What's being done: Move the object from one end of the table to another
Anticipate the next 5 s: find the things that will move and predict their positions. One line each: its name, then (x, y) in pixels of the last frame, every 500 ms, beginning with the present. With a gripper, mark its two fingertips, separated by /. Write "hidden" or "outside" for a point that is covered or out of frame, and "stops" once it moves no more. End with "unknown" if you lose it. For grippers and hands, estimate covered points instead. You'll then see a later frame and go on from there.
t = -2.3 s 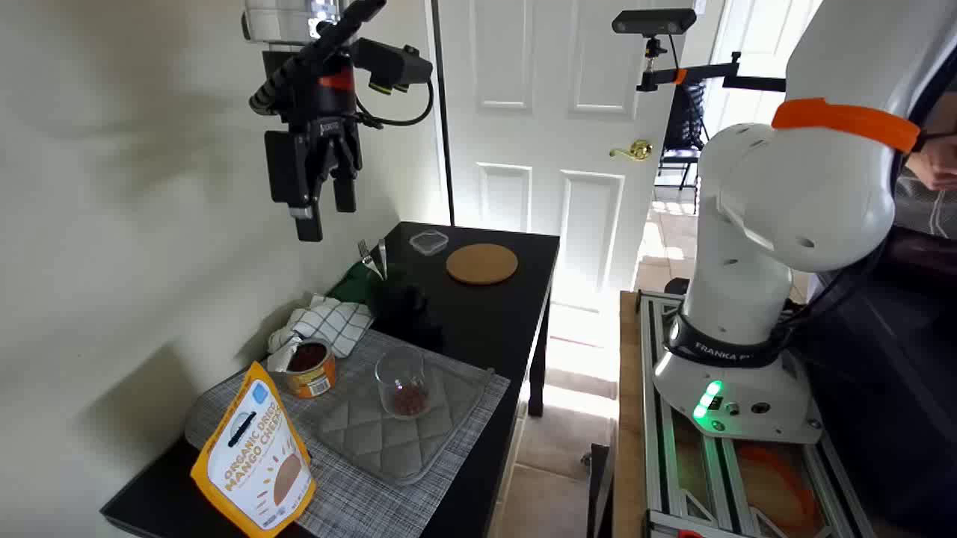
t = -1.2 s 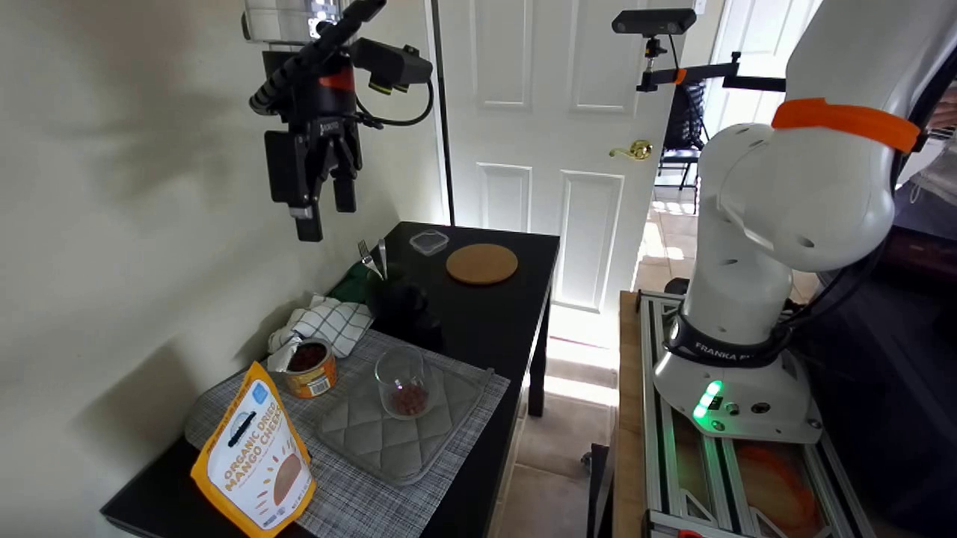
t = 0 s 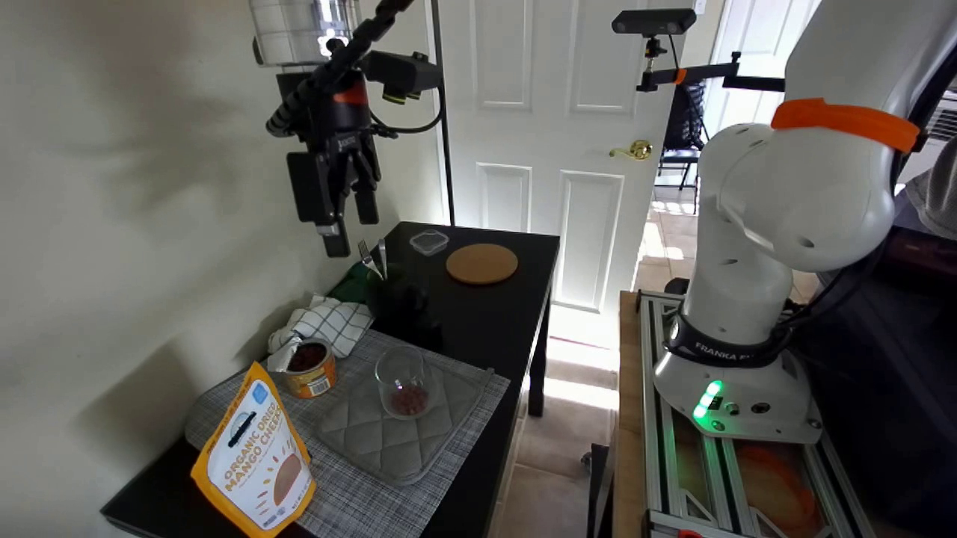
clear glass with brown beans: (402, 383) (402, 383) (402, 383) (402, 383) (402, 383) (402, 383) (402, 383) (404, 381) (413, 381) (429, 373) (445, 366)
gripper: (369, 222)/(342, 253) (414, 245)/(392, 287) (426, 264)/(404, 308) (420, 269)/(401, 317) (408, 295)/(387, 345) (394, 321)/(373, 366) (404, 334)/(385, 377) (422, 333)/(404, 371) (437, 341)/(427, 362) (434, 348)/(433, 350) (457, 338)/(456, 340)

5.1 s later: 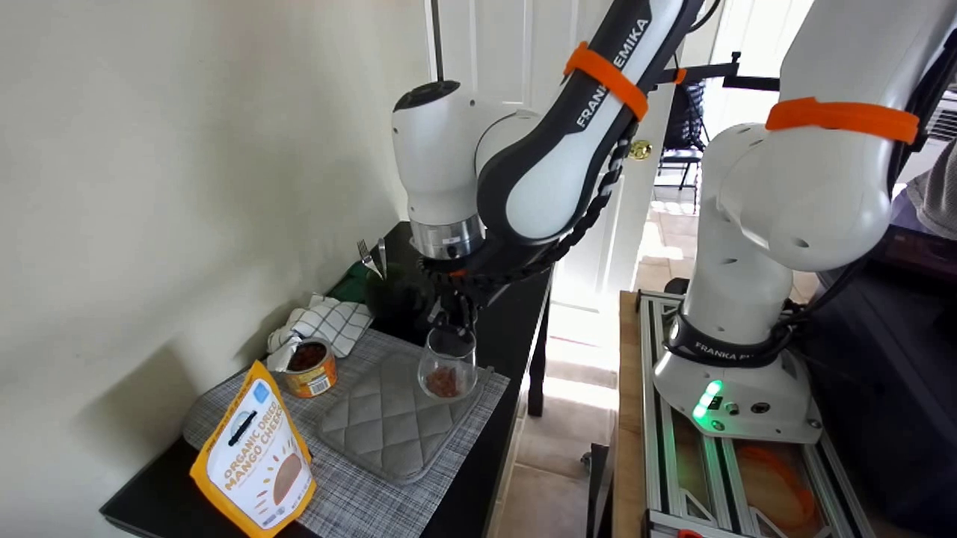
clear glass with brown beans: (447, 365) (460, 325) (468, 317) (517, 286) (531, 268) (536, 254) (540, 241) (485, 213) (456, 205) (442, 223) (432, 239)
gripper: (466, 338)/(464, 340) (485, 303)/(482, 304) (489, 298)/(486, 299) (543, 267)/(541, 268) (570, 246)/(567, 246) (570, 239)/(568, 240) (561, 232)/(559, 233) (508, 204)/(506, 204) (476, 198)/(474, 198) (465, 210)/(463, 210) (451, 234)/(449, 234)

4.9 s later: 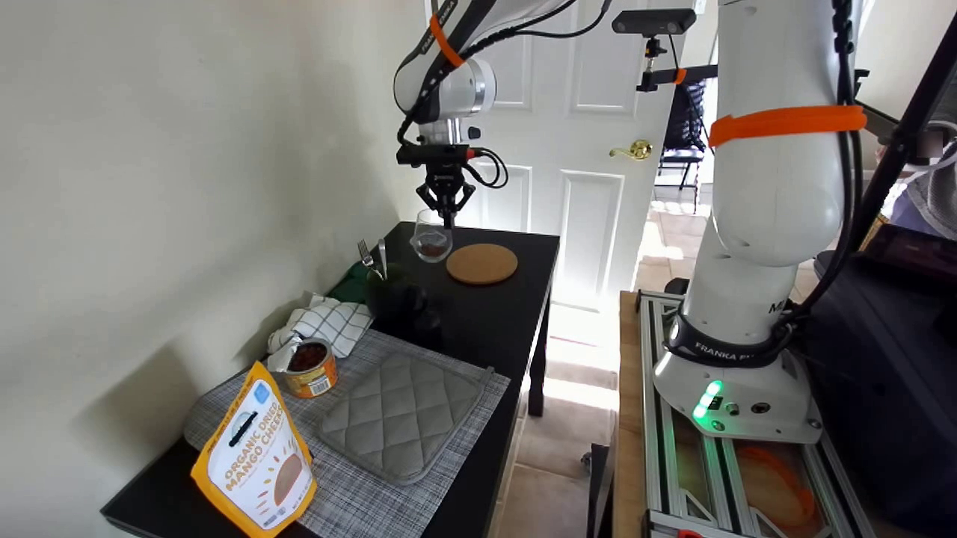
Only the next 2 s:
gripper: (451, 228)/(449, 228) (448, 241)/(446, 241) (445, 242)/(442, 243) (453, 227)/(431, 227) (473, 191)/(434, 193)

